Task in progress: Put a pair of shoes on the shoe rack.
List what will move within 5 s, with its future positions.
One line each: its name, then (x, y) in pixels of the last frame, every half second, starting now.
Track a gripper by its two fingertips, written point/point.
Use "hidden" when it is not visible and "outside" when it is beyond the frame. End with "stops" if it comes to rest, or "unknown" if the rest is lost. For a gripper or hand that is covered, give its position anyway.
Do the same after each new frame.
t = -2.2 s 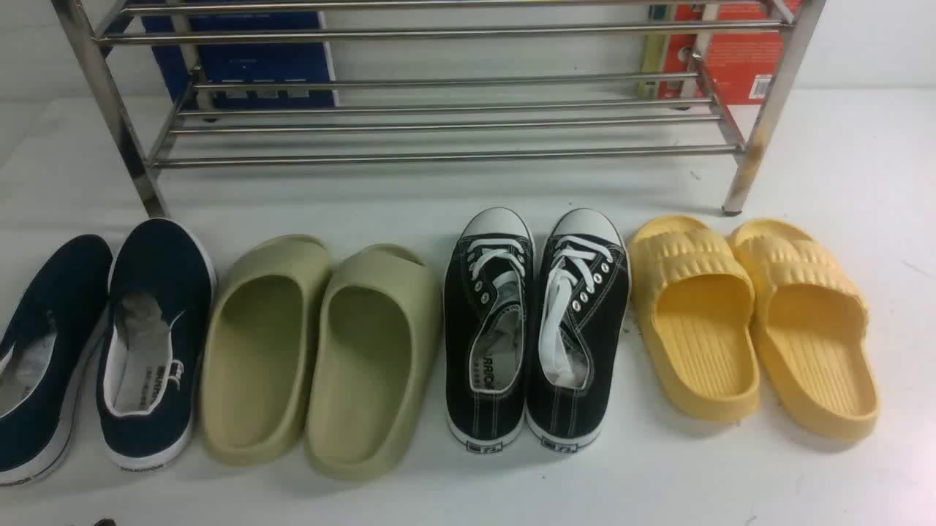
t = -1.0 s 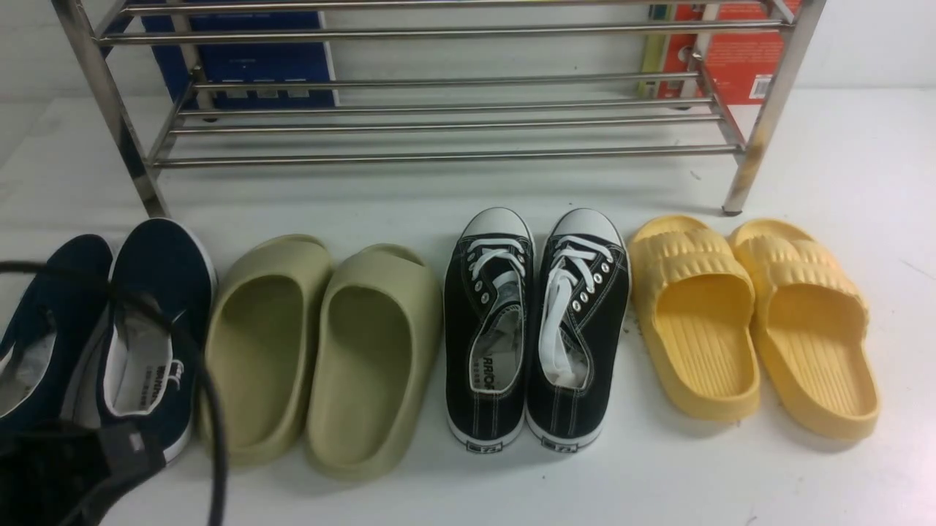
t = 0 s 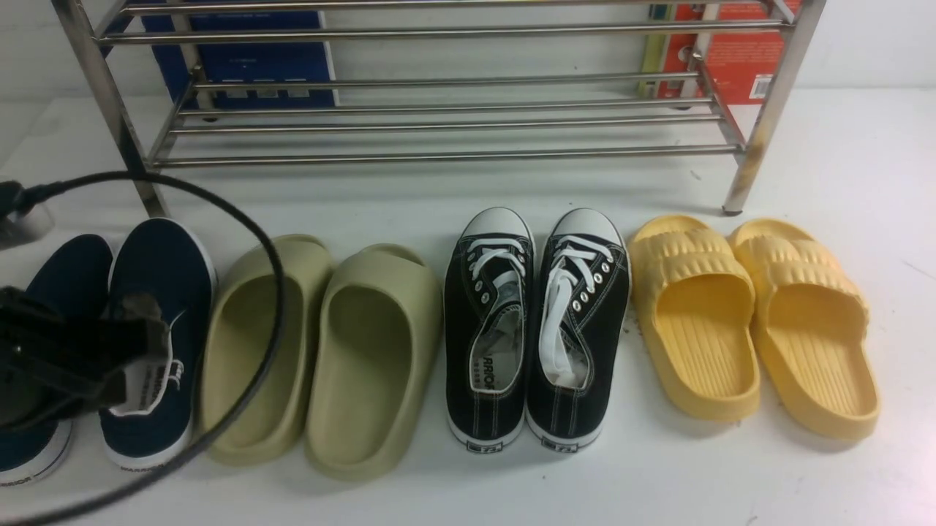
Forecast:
navy slip-on shoe: (42, 359) (42, 359) (42, 359) (27, 369) (10, 332) (101, 294) (173, 208) (204, 150) (213, 126) stops
navy slip-on shoe: (155, 343) (155, 343) (156, 343) (149, 346) (87, 396) (69, 413) stops
robot's left gripper: (116, 392)/(117, 392) (39, 364)/(39, 364) (13, 359)/(61, 352) (61, 379)/(63, 378) outside (120, 311)/(122, 311) (204, 227)/(206, 227) (223, 157)/(225, 157) (229, 141)/(230, 141) (229, 120)/(231, 120) (231, 109)/(235, 109)

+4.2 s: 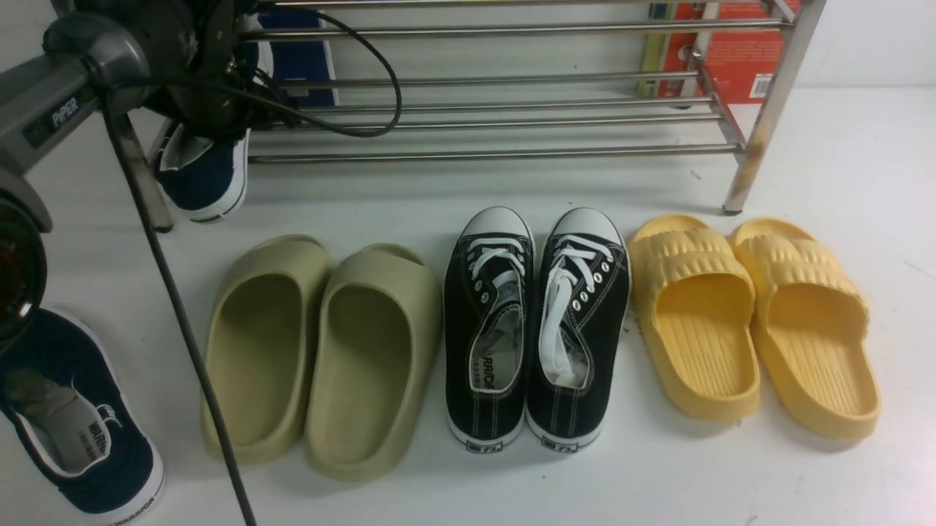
robot's left gripper: (230, 134)/(232, 134) (231, 112)/(233, 112) (226, 107)/(239, 109) (215, 103)/(232, 104) (211, 121)/(230, 120) (156, 227)/(156, 227) (187, 230)/(187, 230) (194, 201)/(194, 201) (112, 259)/(112, 259) outside outside

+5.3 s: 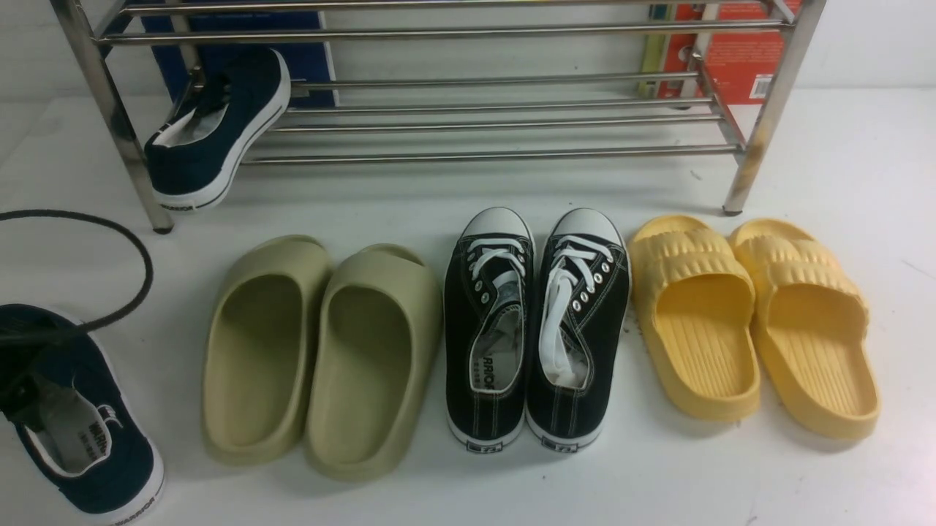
navy slip-on shoe: (69, 413) (68, 413) (105, 383) (200, 308) (290, 199) (311, 139) (314, 113) stops
robot's left gripper: outside/(26, 422) (26, 459)/(60, 436) (14, 450)/(15, 449) (155, 345)/(156, 344) (257, 201)/(259, 201) (292, 164)/(294, 163) (284, 128)/(285, 127) (293, 135)/(294, 135) (298, 127)/(299, 127) (297, 131)/(299, 131) (284, 96)/(300, 91)

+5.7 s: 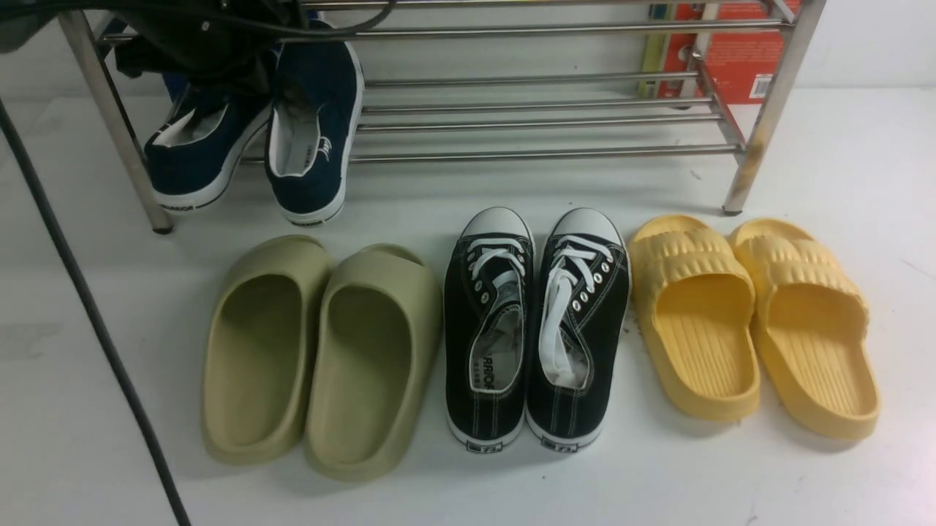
robot's left gripper: (256, 85)/(265, 82) (315, 245)/(315, 245) (330, 245)/(330, 245) (314, 210)/(314, 210) (326, 174)/(326, 174) (330, 162)/(330, 162) (317, 159)/(317, 159) (315, 162)/(315, 162) (303, 167)/(303, 167) (288, 223)/(289, 223) (144, 383)/(144, 383)

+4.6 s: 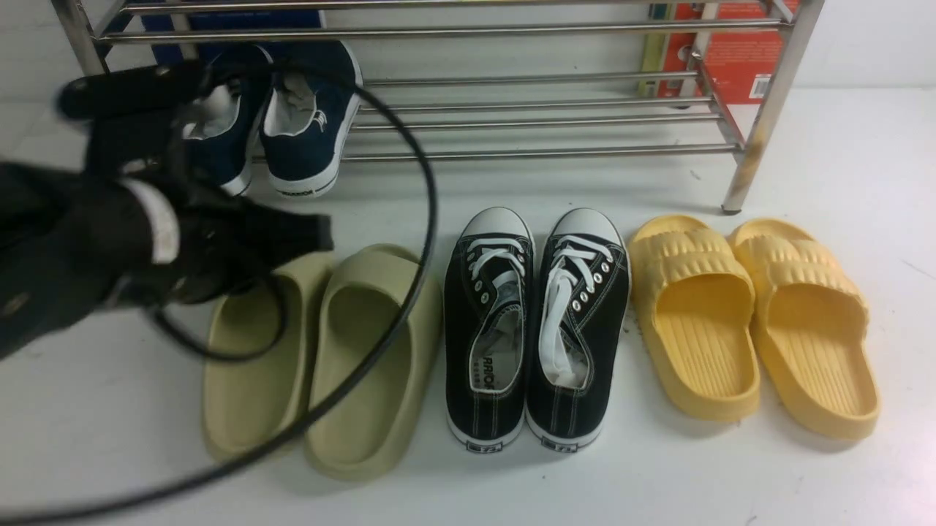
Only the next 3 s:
robot's left gripper: (268, 247)/(269, 247) (141, 418)/(141, 418) (123, 469)/(124, 469) (64, 471)/(64, 471) outside stops

